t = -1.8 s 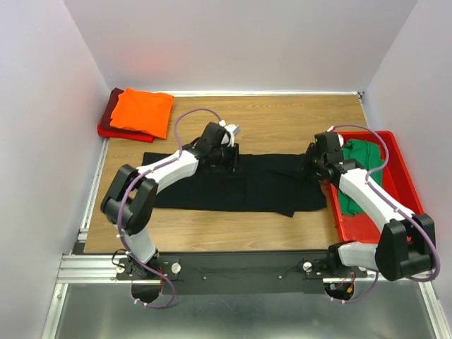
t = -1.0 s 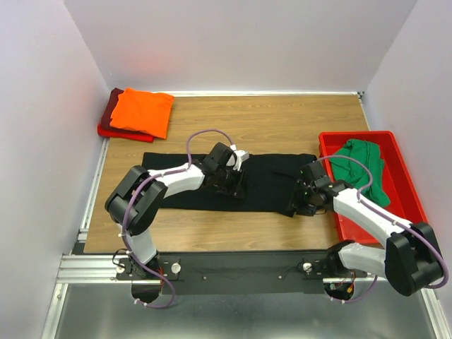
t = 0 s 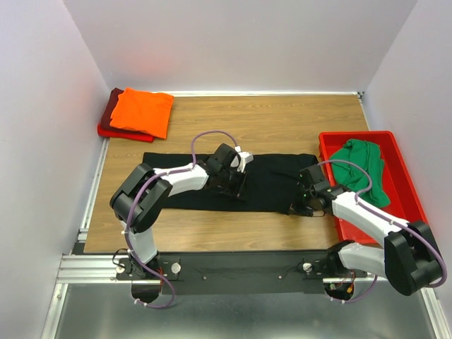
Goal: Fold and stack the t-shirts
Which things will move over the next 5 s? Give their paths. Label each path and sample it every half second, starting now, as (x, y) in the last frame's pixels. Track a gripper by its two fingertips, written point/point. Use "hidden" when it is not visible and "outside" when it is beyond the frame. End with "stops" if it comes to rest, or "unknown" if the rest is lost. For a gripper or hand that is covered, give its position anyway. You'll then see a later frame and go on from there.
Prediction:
robot's left gripper: (244, 197)/(248, 199) (246, 196)/(248, 197) (246, 195)/(248, 196) (244, 193)/(248, 195) (243, 195)/(248, 197) (244, 199)/(249, 201) (246, 200)/(246, 200) (243, 198)/(243, 198) (241, 199)/(241, 199) (241, 187)/(244, 189) (245, 179)/(249, 181)
robot's right gripper: (288, 211)/(288, 211) (285, 204)/(285, 204) (277, 203)/(277, 203) (280, 197)/(280, 197) (281, 195)/(281, 195) (281, 189)/(281, 189) (281, 185)/(281, 185) (282, 176)/(282, 176) (283, 172)/(283, 172) (287, 162)/(287, 162) (291, 157)/(291, 157)

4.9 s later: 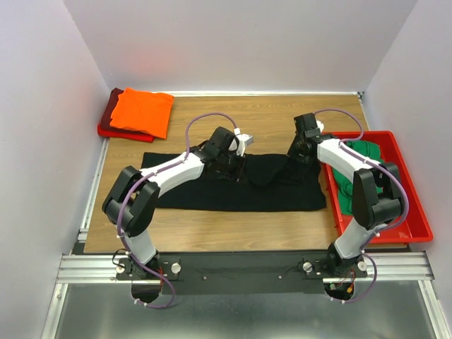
robot's left gripper: (245, 180)/(248, 182) (253, 177)/(259, 180) (254, 181)/(260, 184) (253, 194)/(263, 199) (259, 193)/(268, 197) (263, 194)/(264, 194) (262, 192)/(262, 192) (249, 194)/(249, 194) (244, 193)/(244, 193) (243, 197)/(243, 197) (242, 199)/(242, 199)
robot's right gripper: (291, 158)/(291, 158) (290, 155)/(290, 155) (291, 165)/(291, 165) (292, 182)/(292, 182) (292, 182)/(292, 182) (292, 182)/(292, 182) (292, 181)/(292, 181) (289, 184)/(289, 184) (279, 190)/(279, 190) (278, 180)/(278, 180) (289, 200)/(289, 200)

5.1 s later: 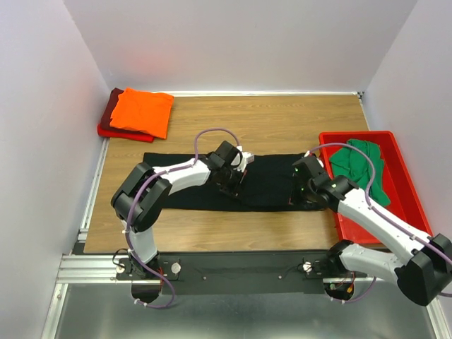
black t-shirt: (231, 182) (231, 182) (231, 182) (231, 182) (231, 182) (231, 182) (231, 182) (231, 182) (230, 180) (225, 176) (225, 172)
robot's left gripper: (243, 199)/(243, 199) (240, 194)/(241, 194) (259, 174)/(261, 174) (269, 196)/(270, 197) (263, 200)/(264, 200) (241, 177)/(242, 177) (235, 175)/(237, 175) (234, 172)/(236, 172) (225, 182)/(227, 183) (221, 189)/(222, 189) (261, 181)/(262, 181)
robot's right gripper: (289, 202)/(289, 202) (283, 197)/(283, 197) (280, 197)/(280, 197) (280, 195)/(280, 195) (276, 187)/(276, 187) (267, 177)/(267, 177) (256, 175)/(269, 176) (271, 167)/(279, 169) (277, 186)/(285, 188) (268, 156)/(276, 158) (254, 124)/(262, 124)

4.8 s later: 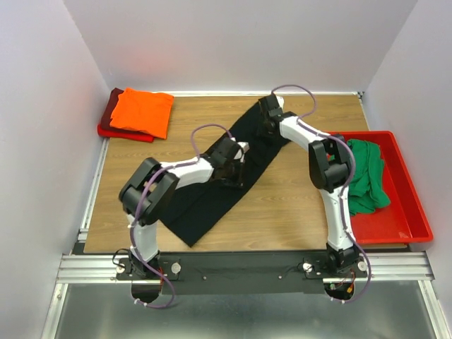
black t-shirt: (222, 175) (229, 167) (228, 167) (228, 167) (240, 169) (240, 169) (240, 169) (244, 171) stops
robot's left gripper: (244, 186)/(244, 187) (276, 170)/(279, 170) (238, 158)/(241, 158) (218, 189)/(219, 189) (238, 198)/(240, 199) (231, 180)/(236, 182) (205, 214)/(208, 213) (211, 217)/(218, 216) (212, 227)/(220, 227) (210, 237)/(217, 237) (210, 241)/(215, 241)
robot's right gripper: (261, 135)/(268, 136) (248, 120)/(260, 118) (247, 118)/(264, 116) (251, 113)/(269, 114) (259, 129)/(277, 131) (255, 157)/(271, 159) (254, 218)/(256, 218) (264, 220)/(267, 221) (269, 217)/(281, 218) (276, 239)/(287, 240) (275, 242)/(284, 243)

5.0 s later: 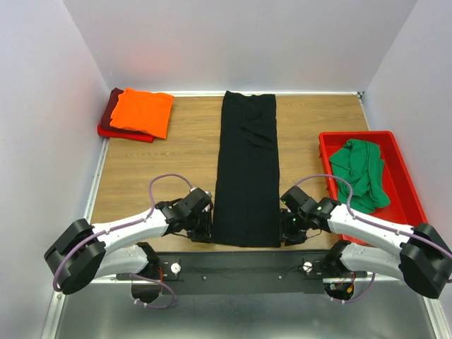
black t-shirt: (247, 172) (247, 172) (248, 162) (248, 153) (249, 145) (249, 140) (249, 138) (249, 138) (249, 141) (249, 151) (249, 162)
robot's left gripper: (210, 241)/(215, 241) (214, 239)/(215, 239) (226, 217)/(226, 217) (224, 187)/(224, 187) (228, 168)/(228, 168) (226, 147)/(226, 147) (226, 139)/(228, 139) (220, 136)/(221, 136) (230, 168)/(230, 168) (228, 185)/(228, 185) (222, 192)/(222, 192)
robot's right gripper: (275, 242)/(284, 243) (275, 243)/(279, 244) (270, 225)/(270, 225) (268, 186)/(268, 186) (273, 167)/(273, 167) (273, 151)/(273, 151) (273, 142)/(276, 143) (270, 138)/(281, 142) (264, 168)/(274, 171) (265, 188)/(275, 190) (273, 194)/(282, 196)

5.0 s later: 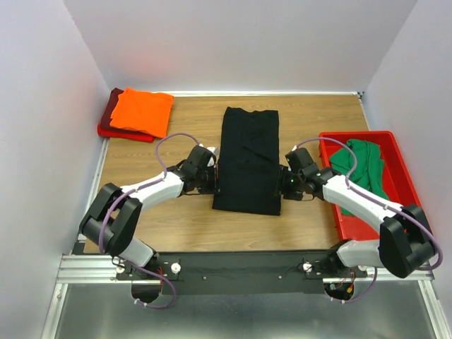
robot's left gripper: (222, 192)/(222, 192) (227, 159)/(227, 159) (226, 165)/(226, 165) (220, 168)/(222, 168) (211, 205)/(217, 204) (214, 207)/(220, 207) (215, 207)/(220, 207) (214, 207)/(221, 207) (217, 206)/(221, 206) stops
robot's right gripper: (273, 194)/(282, 196) (263, 167)/(268, 168) (264, 167)/(268, 168) (268, 173)/(274, 174) (276, 209)/(284, 211) (276, 211)/(284, 214) (275, 208)/(282, 212) (277, 208)/(284, 211) (277, 207)/(284, 211) (276, 205)/(284, 209) (278, 208)/(279, 208)

